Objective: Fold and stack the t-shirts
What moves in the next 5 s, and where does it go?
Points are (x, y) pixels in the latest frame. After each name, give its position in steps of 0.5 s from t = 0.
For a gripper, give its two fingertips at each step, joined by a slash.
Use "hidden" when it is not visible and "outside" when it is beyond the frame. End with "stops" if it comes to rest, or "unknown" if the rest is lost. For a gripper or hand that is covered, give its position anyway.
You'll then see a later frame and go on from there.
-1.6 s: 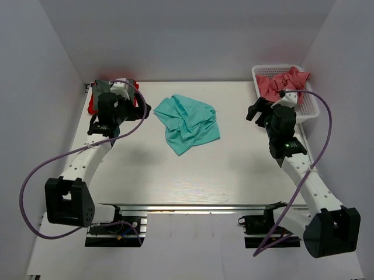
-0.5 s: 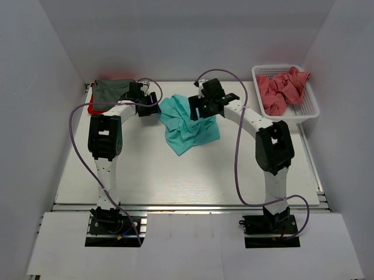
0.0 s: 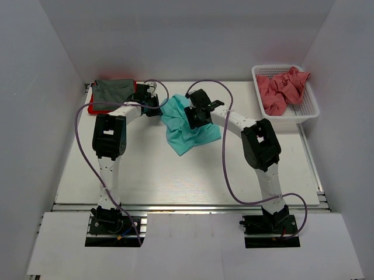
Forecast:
teal t-shirt: (189, 124) (183, 115) (178, 108) (185, 125) (188, 132) (194, 133) (199, 120) stops
robot's left gripper: (162, 114)/(162, 114) (159, 110)/(159, 110) (142, 79)/(142, 79) (124, 94)/(124, 94) (140, 88)/(140, 88) (167, 98)/(167, 98) (163, 96)/(176, 95) (151, 125)/(167, 123) (158, 144)/(169, 142) (157, 149)/(166, 147) (166, 149)/(166, 149)
robot's right gripper: (191, 127)/(198, 124) (204, 112)/(204, 112) (232, 86)/(232, 86) (256, 97)/(256, 97) (252, 85)/(252, 85) (232, 91)/(232, 91) (224, 81)/(241, 80) (233, 102)/(251, 105) (235, 129)/(252, 135) (236, 133)/(253, 138) (238, 141)/(254, 146)

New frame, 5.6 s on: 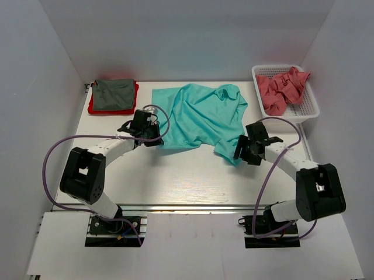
teal t-shirt: (200, 120) (200, 120) (201, 117) (213, 112) (226, 114) (221, 136) (203, 146) (198, 148) (198, 142) (198, 149) (198, 150)
robot's left gripper: (163, 143)/(163, 143) (163, 144)/(163, 144) (162, 131)/(162, 131) (142, 80)/(142, 80) (104, 67)/(104, 67) (91, 75)/(91, 75) (141, 82)/(141, 82) (149, 101)/(149, 101) (149, 101)/(149, 101) (142, 108)/(142, 108) (134, 129)/(143, 127)
robot's right gripper: (235, 158)/(248, 162) (232, 161)/(232, 161) (249, 138)/(249, 138) (294, 81)/(294, 81) (370, 62)/(370, 62) outside (264, 63)/(264, 63) (243, 89)/(243, 89) (244, 95)/(244, 95) (252, 117)/(252, 117) (246, 151)/(248, 151)

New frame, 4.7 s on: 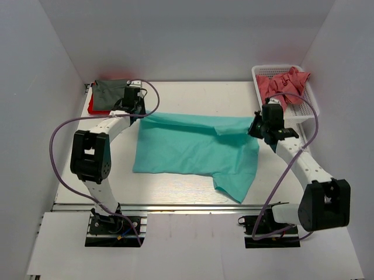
teal t-shirt: (198, 150) (198, 150) (198, 150) (198, 144) (197, 134) stops
robot's left gripper: (141, 113)/(141, 113) (127, 134)/(144, 132) (138, 115)/(155, 112) (146, 122)/(161, 120) (141, 113)/(156, 111) (131, 128)/(148, 125) (130, 161)/(146, 156) (139, 155)/(139, 155) (139, 155)/(139, 155) (135, 153)/(135, 153) (141, 149)/(141, 149)
robot's right gripper: (250, 130)/(250, 130) (243, 154)/(252, 157) (235, 129)/(251, 135) (229, 127)/(244, 132) (228, 112)/(243, 114) (229, 120)/(246, 123) (234, 147)/(251, 153) (235, 161)/(252, 166) (237, 170)/(241, 172) (245, 172)/(245, 172) (238, 156)/(238, 156)

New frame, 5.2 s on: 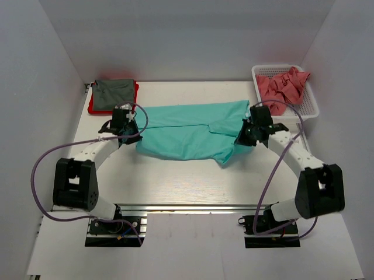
teal t-shirt: (195, 132) (196, 126) (196, 121) (196, 121) (196, 121) (196, 122) (196, 124) (195, 132) (189, 143) (189, 143) (192, 139)
robot's left gripper: (141, 139)/(141, 139) (137, 127)/(137, 127) (139, 122)/(139, 122) (130, 119)/(145, 112) (141, 116)/(156, 110) (142, 121)/(156, 116) (145, 129)/(159, 124) (169, 174)/(182, 171) (189, 165)/(202, 169) (153, 142)/(173, 141) (144, 150)/(162, 147)
robot's right gripper: (236, 142)/(236, 142) (241, 117)/(241, 117) (238, 106)/(238, 106) (227, 101)/(240, 105) (215, 113)/(227, 117) (202, 104)/(213, 108) (214, 113)/(228, 118) (210, 112)/(223, 115) (202, 109)/(215, 109) (197, 127)/(213, 127) (196, 133)/(212, 134)

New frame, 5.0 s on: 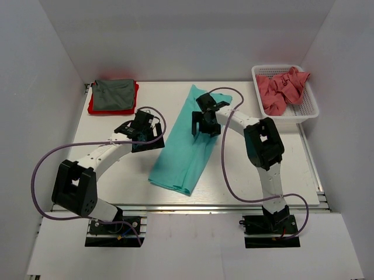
teal t-shirt: (191, 141) (206, 125) (206, 125) (206, 125) (207, 126) (208, 128) (208, 129) (208, 125) (208, 113) (207, 108) (208, 106)
robot's left gripper: (143, 149)/(162, 146) (156, 150)/(173, 149) (174, 160)/(189, 163) (177, 165)/(188, 167) (187, 169)/(189, 169) (185, 170)/(196, 172) (184, 175)/(187, 176) (187, 169)/(187, 169) (193, 129)/(193, 129) (188, 110)/(188, 110) (191, 101)/(191, 101)
robot's right gripper: (195, 135)/(211, 136) (208, 113)/(223, 113) (217, 142)/(233, 143) (217, 166)/(230, 169) (223, 170)/(225, 170) (224, 171)/(224, 171) (225, 173)/(225, 173) (224, 168)/(224, 168) (224, 136)/(224, 136) (226, 112)/(226, 112) (227, 105)/(227, 105)

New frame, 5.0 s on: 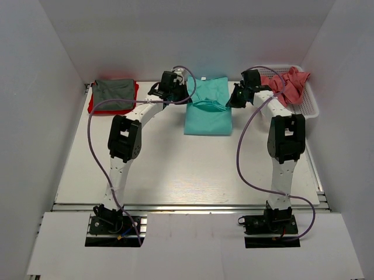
teal t-shirt: (208, 106) (208, 106) (208, 106) (208, 106) (210, 108) (209, 125) (204, 138) (202, 134) (203, 120) (201, 114) (201, 114)
robot's left gripper: (191, 101)/(191, 101) (181, 97)/(194, 97) (179, 119)/(193, 119) (183, 131)/(192, 132) (189, 133)/(189, 133) (185, 147)/(185, 147) (184, 144)/(184, 144) (177, 124)/(177, 124) (178, 105)/(178, 105) (173, 97)/(186, 94) (187, 96)/(200, 96)
robot's right gripper: (227, 105)/(227, 105) (219, 94)/(232, 98) (222, 122)/(235, 126) (223, 129)/(231, 133) (227, 132)/(227, 132) (230, 145)/(230, 145) (231, 146)/(231, 146) (225, 131)/(225, 131) (225, 114)/(225, 114) (227, 94)/(235, 102) (212, 97)/(223, 100)

